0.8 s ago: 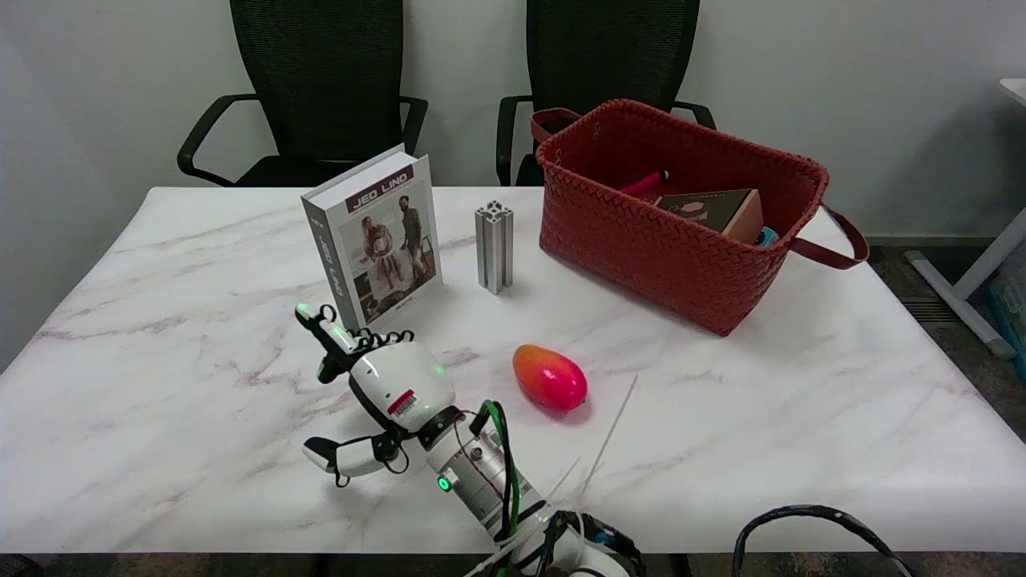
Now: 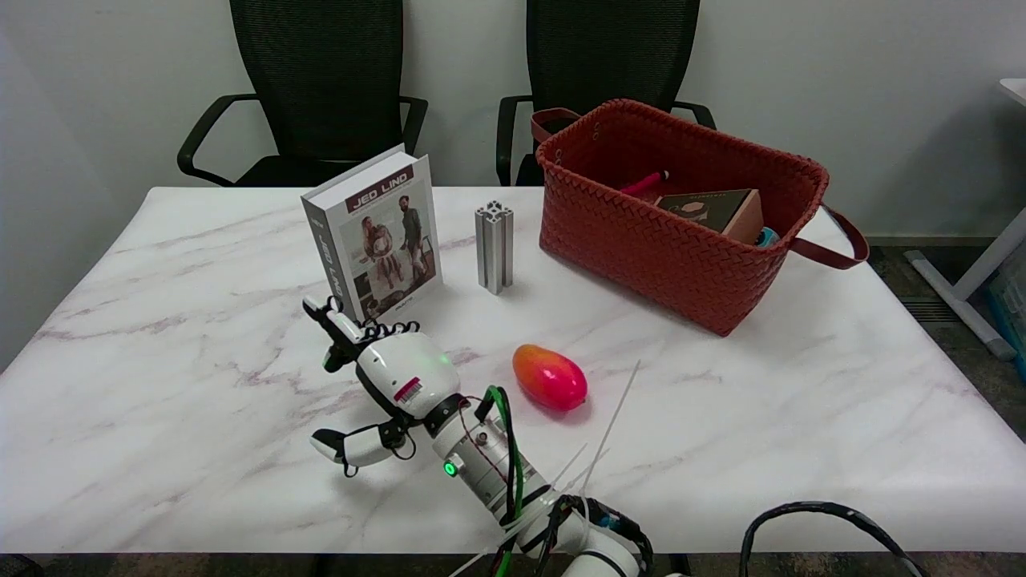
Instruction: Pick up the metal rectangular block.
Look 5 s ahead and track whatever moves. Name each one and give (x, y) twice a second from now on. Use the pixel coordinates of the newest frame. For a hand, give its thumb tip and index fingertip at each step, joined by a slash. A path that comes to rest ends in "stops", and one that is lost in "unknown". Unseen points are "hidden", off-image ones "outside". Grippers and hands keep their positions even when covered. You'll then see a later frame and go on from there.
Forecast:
five-fingered robot hand: (314, 438)/(306, 301) (336, 385)/(347, 255) (357, 329)/(384, 213) (374, 267)/(424, 164) (388, 224)/(465, 120) (401, 201)/(486, 106) (414, 179)/(507, 92) (423, 190)/(521, 100) (426, 211)/(520, 117) (432, 223)/(522, 132) (440, 233)/(525, 148)

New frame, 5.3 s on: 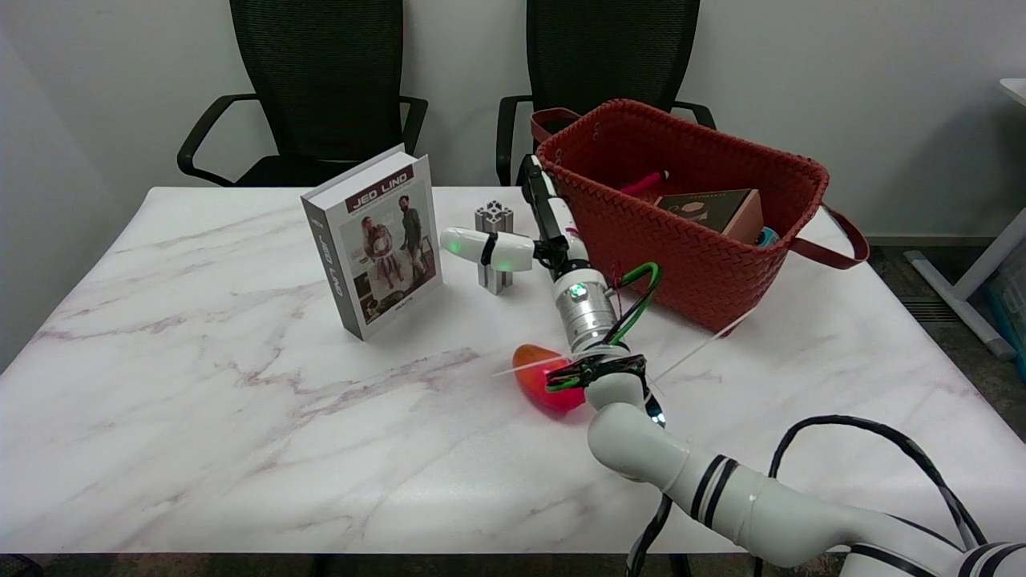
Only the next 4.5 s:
five-fingered robot hand: (444, 239)/(527, 157) (444, 247)/(530, 170) (446, 250)/(528, 181) (448, 252)/(526, 190) (447, 251)/(522, 195) (442, 244)/(515, 195) (436, 238)/(508, 195) (432, 234)/(494, 202) (443, 229)/(469, 225) (454, 226)/(475, 240)

